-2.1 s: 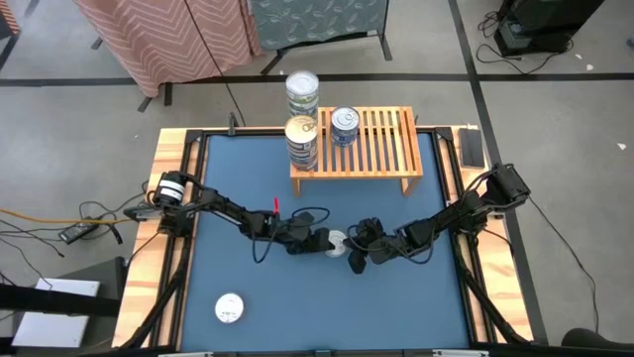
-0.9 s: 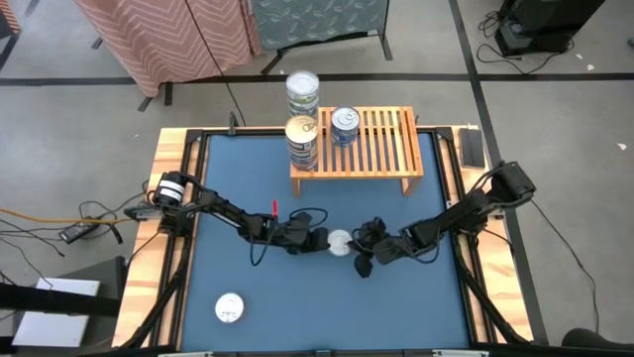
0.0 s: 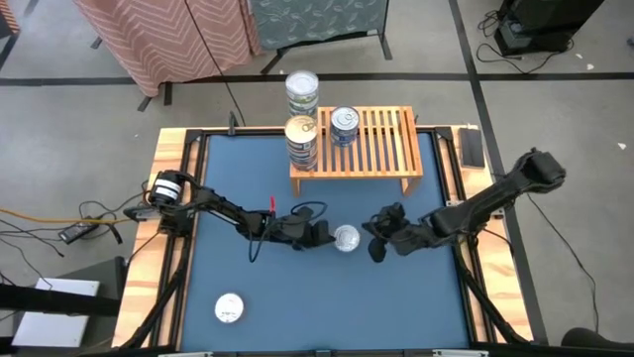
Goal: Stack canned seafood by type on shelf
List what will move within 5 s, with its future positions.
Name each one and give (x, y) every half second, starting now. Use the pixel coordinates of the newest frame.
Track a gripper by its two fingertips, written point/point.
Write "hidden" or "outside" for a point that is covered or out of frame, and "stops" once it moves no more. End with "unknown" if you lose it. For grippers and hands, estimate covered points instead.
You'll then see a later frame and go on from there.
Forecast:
short silver can: (346, 239) (359, 206) (357, 174) (346, 155) stops
short red-labelled can: (230, 307) (230, 307) (230, 307) (230, 307) (230, 307) (230, 307) (230, 307) (230, 307) (230, 307) hidden (249, 286)
robot's left gripper: (335, 239)/(335, 239) (351, 217)/(351, 217) (352, 178)/(352, 178) (340, 162)/(340, 162) (336, 164)/(336, 164) (334, 164)/(335, 164) (346, 163)/(349, 160) (324, 218)/(326, 220) (243, 265)/(243, 265) (208, 309)/(208, 309) (234, 315)/(234, 315)
robot's right gripper: (361, 227)/(361, 227) (383, 209)/(383, 209) (387, 212)/(387, 212) (389, 218)/(389, 218) (389, 218)/(389, 218) (389, 219)/(389, 218) (389, 221)/(389, 219) (375, 237)/(375, 237) (356, 251)/(356, 251) (355, 251)/(355, 251) (356, 257)/(356, 257)

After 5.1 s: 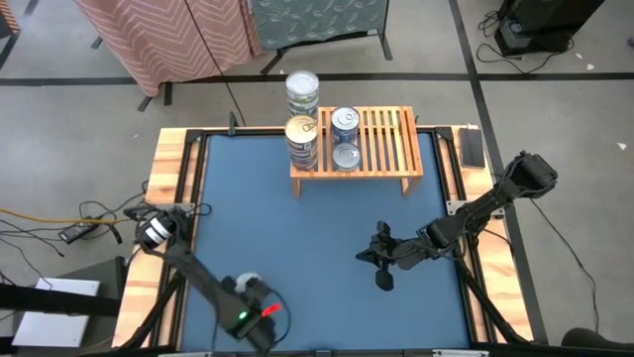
short red-labelled can: (249, 286) hidden hidden (301, 277) (376, 281) (401, 283) (393, 276) (370, 257) stops
robot's left gripper: (246, 304)/(246, 305) (285, 250)/(285, 250) (235, 257)/(235, 257) (264, 274)/(264, 274) (339, 252)/(339, 252) (342, 263)/(342, 263) (343, 265)/(343, 265) (338, 263)/(339, 264) (328, 249)/(329, 250) (345, 244)/(345, 244) (344, 242)/(345, 243)
robot's right gripper: (356, 258)/(356, 258) (357, 264)/(357, 264) (356, 261)/(356, 261) (356, 261)/(356, 261) (355, 262)/(355, 262) (403, 268)/(403, 268) (405, 283)/(405, 283) (371, 255)/(371, 255) (363, 250)/(363, 250) (380, 250)/(380, 250) (374, 258)/(374, 258)

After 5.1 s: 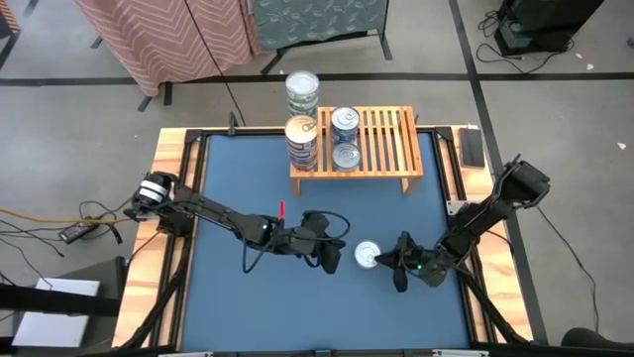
short red-labelled can: (368, 255) (369, 257) (369, 257) (370, 257) (370, 257) (371, 257) (373, 243) (378, 207) (378, 185) (384, 181) (390, 179)
robot's left gripper: (345, 243)/(345, 243) (350, 247)/(352, 248) (353, 247)/(359, 252) (353, 249)/(362, 256) (356, 250)/(366, 255) (363, 255)/(373, 259) (367, 255)/(373, 255) (376, 217)/(380, 216) (367, 180)/(369, 177) (366, 183)/(366, 177) (388, 175)/(387, 170)
robot's right gripper: (375, 259)/(375, 259) (378, 261)/(378, 261) (379, 262)/(379, 262) (379, 262)/(379, 262) (379, 262)/(379, 262) (379, 262)/(379, 262) (380, 263)/(380, 263) (390, 261)/(390, 261) (397, 232)/(397, 232) (402, 222)/(402, 222) (419, 222)/(419, 222)

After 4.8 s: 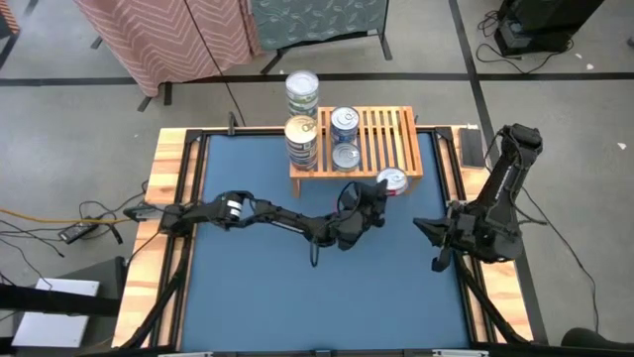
short red-labelled can: (391, 181) (388, 175) (385, 169) (386, 166) (390, 163) (394, 161) (397, 160) (398, 159) (401, 159) stops
robot's left gripper: (387, 184)/(386, 179) (385, 173)/(385, 168) (380, 169)/(381, 164) (383, 167)/(383, 162) (384, 167)/(384, 158) (389, 165)/(386, 154) (392, 165)/(388, 154) (395, 163)/(390, 153) (397, 162)/(390, 151) stops
robot's right gripper: (412, 221)/(412, 221) (421, 218)/(421, 218) (430, 190)/(430, 190) (425, 181)/(425, 181) (426, 176)/(426, 176) (423, 180)/(423, 180) (418, 184)/(418, 184) (445, 248)/(445, 248) (445, 210)/(445, 210) (424, 191)/(424, 191) (409, 179)/(409, 179)

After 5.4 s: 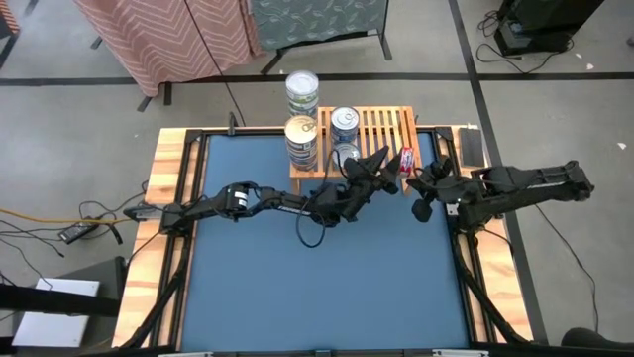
short red-labelled can: (406, 161) (405, 161) (405, 161) (401, 160) (398, 156) (400, 159) (400, 159) (400, 160) (399, 160) (393, 156) (393, 159)
robot's left gripper: (400, 155)/(388, 147) (398, 167)/(378, 162) (391, 159)/(368, 158) (392, 161)/(367, 159) (392, 162)/(366, 160) (392, 162)/(366, 160) (392, 161)/(366, 159) (391, 157)/(366, 156) (391, 158)/(366, 157) (391, 159)/(366, 157) (380, 155)/(351, 155)
robot's right gripper: (406, 183)/(406, 183) (396, 179)/(396, 179) (419, 170)/(419, 170) (404, 163)/(404, 163) (401, 154)/(401, 154) (403, 147)/(403, 147) (410, 163)/(411, 150) (402, 166)/(403, 144) (403, 165)/(403, 156) (397, 148)/(401, 145) (408, 142)/(410, 147)

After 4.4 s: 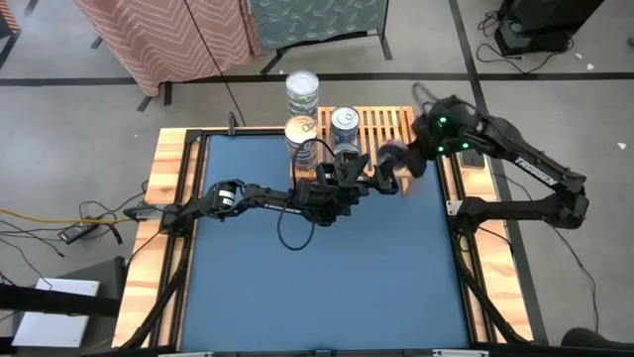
short red-labelled can: (393, 156) (393, 158) (393, 161) (388, 163) (387, 162) (387, 160) (387, 158) (386, 157) (383, 156) stops
robot's left gripper: (391, 159)/(366, 157) (385, 156)/(356, 155) (362, 139)/(328, 141) (360, 139)/(325, 138) (360, 142)/(325, 141) (360, 142)/(325, 141) (359, 142)/(324, 139) (354, 142)/(317, 139) (354, 143)/(317, 140) (352, 144)/(315, 147) (347, 120)/(329, 140)
robot's right gripper: (395, 159)/(398, 154) (411, 142)/(414, 147) (397, 157)/(397, 161) (390, 164)/(390, 168) (386, 159)/(387, 169) (385, 148)/(385, 163) (382, 148)/(385, 161) (377, 156)/(383, 168) (372, 161)/(377, 171) (419, 166)/(401, 157) (526, 179)/(499, 161)

